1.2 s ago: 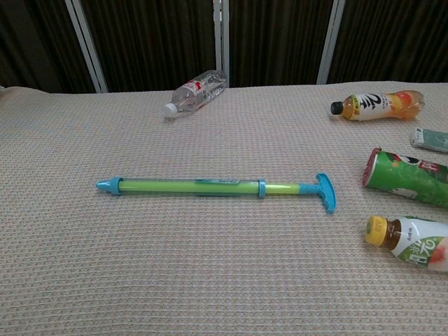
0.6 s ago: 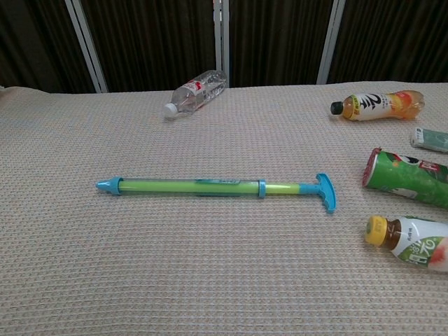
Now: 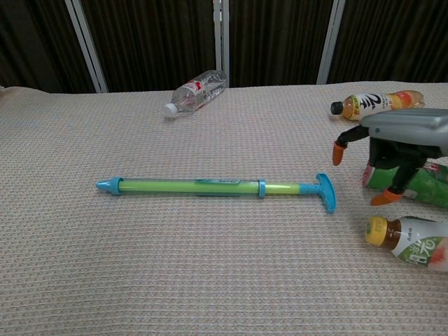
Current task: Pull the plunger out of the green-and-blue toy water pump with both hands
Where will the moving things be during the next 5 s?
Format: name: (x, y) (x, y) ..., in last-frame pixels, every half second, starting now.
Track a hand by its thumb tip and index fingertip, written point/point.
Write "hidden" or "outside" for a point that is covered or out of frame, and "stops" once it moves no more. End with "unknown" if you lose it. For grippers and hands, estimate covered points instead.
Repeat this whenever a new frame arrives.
green-and-blue toy water pump: (217, 188) (217, 188) (216, 189) (213, 193) (213, 194) (213, 193) (213, 191) (216, 185) (219, 164) (214, 150) (208, 143)
left robot hand: outside outside outside outside (21, 168)/(47, 137) (110, 200)/(131, 173) (130, 212)/(147, 189) (133, 205)/(145, 188) (112, 185)/(121, 171) (74, 178)/(82, 166) (40, 177)/(49, 164)
right robot hand: (372, 203)/(336, 165) (306, 195)/(293, 176) (307, 196)/(301, 182) (308, 194)/(305, 184) (308, 195)/(305, 184) (308, 193)/(305, 182) (308, 190)/(306, 179) (312, 179)/(308, 169) (323, 159)/(321, 148) (349, 137)/(346, 126) (369, 124)/(365, 113)

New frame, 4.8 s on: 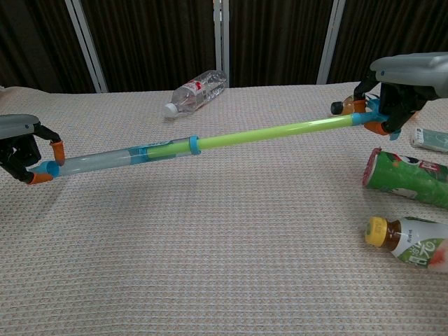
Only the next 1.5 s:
green-and-blue toy water pump: (212, 143) (202, 142) (200, 155) (216, 204)
left robot hand: (52, 177)/(61, 165) (22, 176)/(30, 162) (20, 179)/(30, 166) outside
right robot hand: (365, 125)/(361, 113) (374, 123)/(371, 111) (377, 145)/(354, 114) (412, 139)/(378, 67)

